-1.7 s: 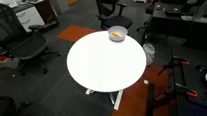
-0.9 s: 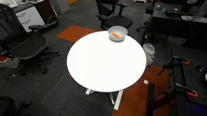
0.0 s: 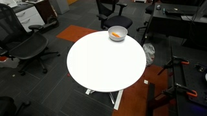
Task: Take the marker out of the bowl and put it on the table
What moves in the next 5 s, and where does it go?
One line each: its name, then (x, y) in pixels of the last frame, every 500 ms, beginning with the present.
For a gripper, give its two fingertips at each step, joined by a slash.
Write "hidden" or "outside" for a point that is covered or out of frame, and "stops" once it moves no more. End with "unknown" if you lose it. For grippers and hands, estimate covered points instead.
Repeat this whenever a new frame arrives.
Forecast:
gripper: outside outside/(141, 3) (134, 9)/(128, 15) (130, 14)/(123, 19) (130, 15)/(123, 20) (129, 17)/(122, 22) (125, 21)/(118, 26) (123, 25)/(116, 30) (121, 27)/(115, 32) (121, 30)/(114, 34) (121, 33)/(115, 37)

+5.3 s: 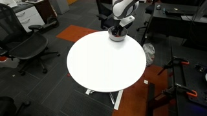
orange marker: (116, 35) (117, 35) (117, 32) (116, 33) (115, 39) (114, 45) (114, 48) (114, 53) stops
gripper: (120, 35)/(116, 38) (118, 36)/(117, 36) (116, 31)/(115, 32) (117, 30)/(116, 31) (116, 37)/(114, 38) (114, 45)/(113, 46) (114, 48)/(113, 50) (115, 49)/(113, 51) (116, 46)/(112, 53) (116, 45)/(111, 52) (115, 43)/(111, 50)

